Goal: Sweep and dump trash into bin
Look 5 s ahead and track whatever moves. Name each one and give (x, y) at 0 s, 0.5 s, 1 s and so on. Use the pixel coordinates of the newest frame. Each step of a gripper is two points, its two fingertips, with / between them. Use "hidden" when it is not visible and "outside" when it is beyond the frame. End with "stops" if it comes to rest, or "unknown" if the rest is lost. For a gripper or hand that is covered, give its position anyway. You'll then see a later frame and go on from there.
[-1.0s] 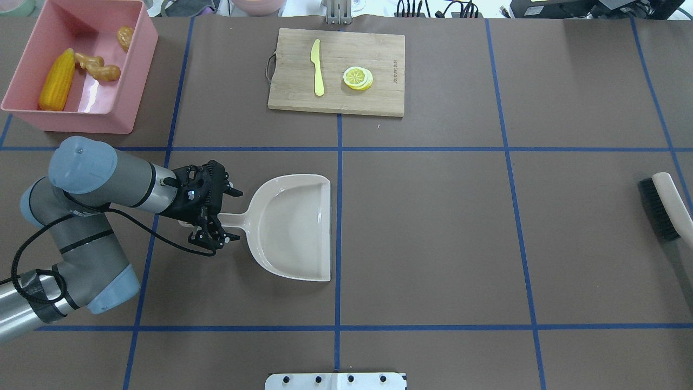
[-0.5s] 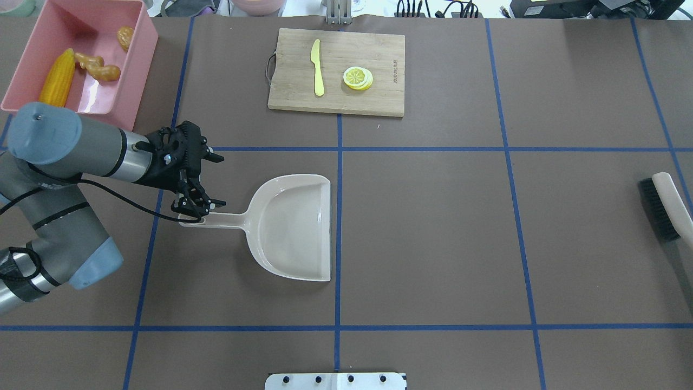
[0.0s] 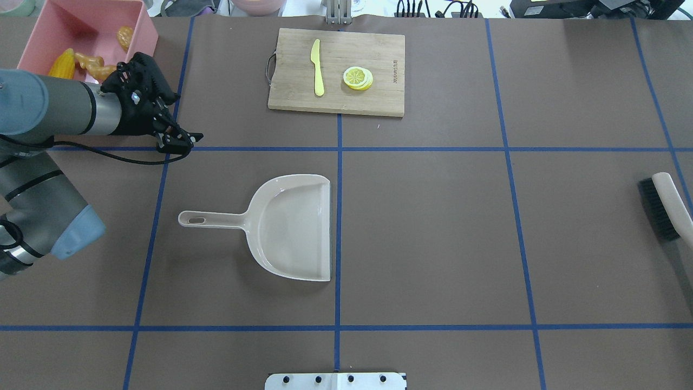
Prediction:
robot's left gripper: (179, 100)/(199, 137) (116, 67)/(150, 99) (40, 71)/(82, 91) outside outside outside outside outside outside outside outside

